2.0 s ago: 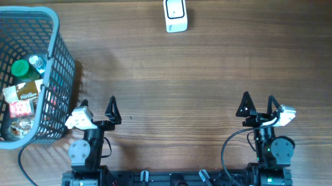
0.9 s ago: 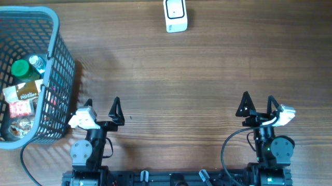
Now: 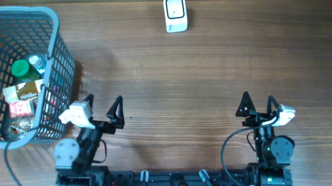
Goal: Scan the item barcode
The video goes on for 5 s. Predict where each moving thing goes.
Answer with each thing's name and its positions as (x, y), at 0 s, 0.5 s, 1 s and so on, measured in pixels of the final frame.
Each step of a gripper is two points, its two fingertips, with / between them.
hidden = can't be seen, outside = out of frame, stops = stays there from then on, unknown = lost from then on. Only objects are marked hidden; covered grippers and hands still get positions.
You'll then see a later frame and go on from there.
blue mouthwash bottle: (41, 67) hidden (41, 67) (41, 67) (41, 67) (41, 67) (41, 67) (41, 65) (40, 64) (38, 61) (30, 51)
robot's left gripper: (93, 95)/(119, 97) (62, 64)/(97, 58) (0, 89)/(8, 57) (17, 77)/(24, 50) (21, 72)/(43, 52) (35, 76)/(52, 62) (36, 75)/(52, 61) (39, 67)/(48, 58) (41, 64)/(43, 62) (40, 64)/(42, 62) (15, 53)/(18, 50)

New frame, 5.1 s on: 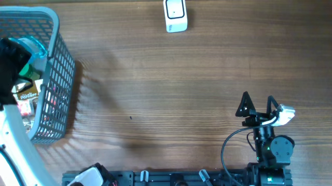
blue mouthwash bottle: (28, 49) (32, 41) (60, 36) (126, 41) (141, 58) (155, 65) (168, 74) (171, 79) (174, 84) stops
robot's left gripper: (13, 52)/(16, 49) (17, 50)/(20, 46) (45, 42)/(48, 39) (116, 39)/(119, 37) (137, 57)/(140, 54) (161, 61)/(165, 61) (170, 70)/(172, 72) (167, 70)/(169, 72) (172, 72)/(181, 94) (169, 66)/(181, 91) outside/(6, 33)

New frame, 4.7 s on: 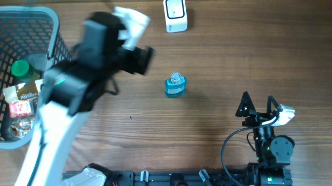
green-lidded jar: (25, 71) (25, 71) (25, 71) (26, 71) (26, 71) (27, 71) (26, 68) (22, 63) (37, 45) (83, 11) (108, 20)
robot's left gripper: (125, 36)/(156, 53) outside/(10, 50) (7, 75)/(26, 55) (16, 78)/(34, 60) (16, 77)/(33, 58) (22, 78)/(36, 62) (25, 79)/(36, 66) (18, 73)/(29, 61) (3, 55)/(13, 40) (42, 13)/outside (139, 47)/(153, 40)

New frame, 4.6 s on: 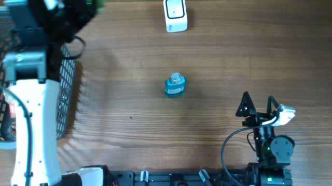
green-lidded jar: (92, 4) (112, 24) (132, 43) (148, 59) stops
robot's left gripper: (79, 8)/outside (142, 54)/(155, 49) (142, 58)/(156, 53) (142, 61)/(155, 56) (138, 66)/(159, 59) (59, 37)/(90, 16) outside (15, 107)/(41, 92) outside/(22, 103) (1, 110)/(30, 103) (22, 102)/(27, 101)

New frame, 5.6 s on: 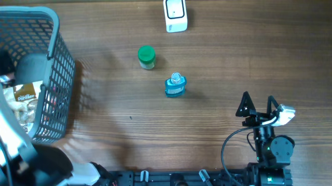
small pink tissue pack: (4, 78) (86, 26) (119, 69) (131, 91) (130, 96) stops
brown and white snack pouch: (23, 110) hidden (23, 110) (23, 110) (23, 110) (23, 110) (23, 110) (23, 110) (20, 96) (15, 78) (34, 64)
robot's left gripper: (1, 68)/(3, 67) (76, 13)/(77, 13) (135, 66)/(136, 66) (125, 90)/(148, 93) (78, 43)/(113, 39) outside/(5, 76) (7, 105)/(35, 95) (20, 110)/(46, 102) (29, 104)/(35, 102) (11, 86)/(11, 85) (23, 61)/(23, 61)

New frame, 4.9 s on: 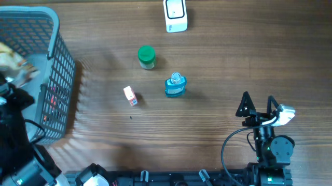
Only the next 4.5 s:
brown and white snack pouch: (11, 64) (122, 63) (101, 51) (111, 59) (115, 63) stops
red and black packet: (50, 102) (50, 102) (50, 102) (50, 102) (50, 102) (50, 102) (50, 102) (43, 103) (37, 104) (35, 105)
robot's left gripper: outside (121, 62)/(121, 62) (104, 53)/(104, 53) (100, 57)/(126, 54) outside/(13, 14) outside/(26, 71) (18, 97)/(48, 95) (31, 105)/(55, 104) (32, 108)/(46, 108) (39, 108)/(40, 108)

